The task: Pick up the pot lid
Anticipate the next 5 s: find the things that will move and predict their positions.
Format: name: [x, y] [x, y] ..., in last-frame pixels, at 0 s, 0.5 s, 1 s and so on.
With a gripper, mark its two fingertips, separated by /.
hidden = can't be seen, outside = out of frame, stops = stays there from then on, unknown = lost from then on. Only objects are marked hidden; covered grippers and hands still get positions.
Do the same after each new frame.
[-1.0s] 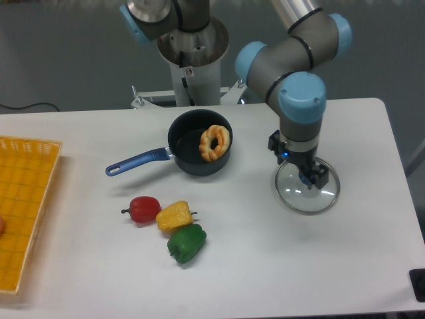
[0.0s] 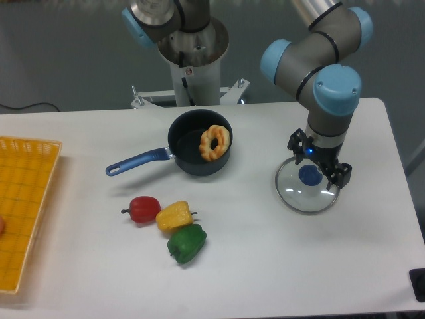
gripper: [332, 186]/[302, 163] [327, 186]/[299, 162] [325, 177]/[302, 151] [317, 182]/[303, 152] [314, 184]/[302, 154] [316, 189]/[303, 160] [318, 190]/[305, 161] [318, 193]/[305, 165] [317, 192]/[306, 168] stops

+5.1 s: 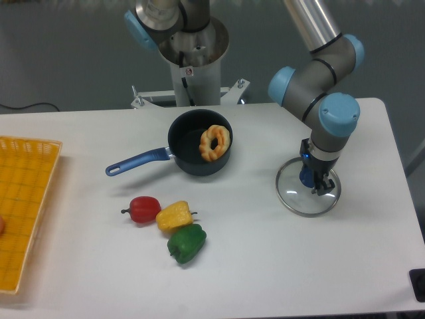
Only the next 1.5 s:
glass pot lid with blue knob: [308, 187] [309, 186] [309, 181] [309, 177]
gripper: [315, 191]/[306, 170] [315, 190]/[307, 171] [317, 186]/[308, 167] [317, 179]/[307, 160]

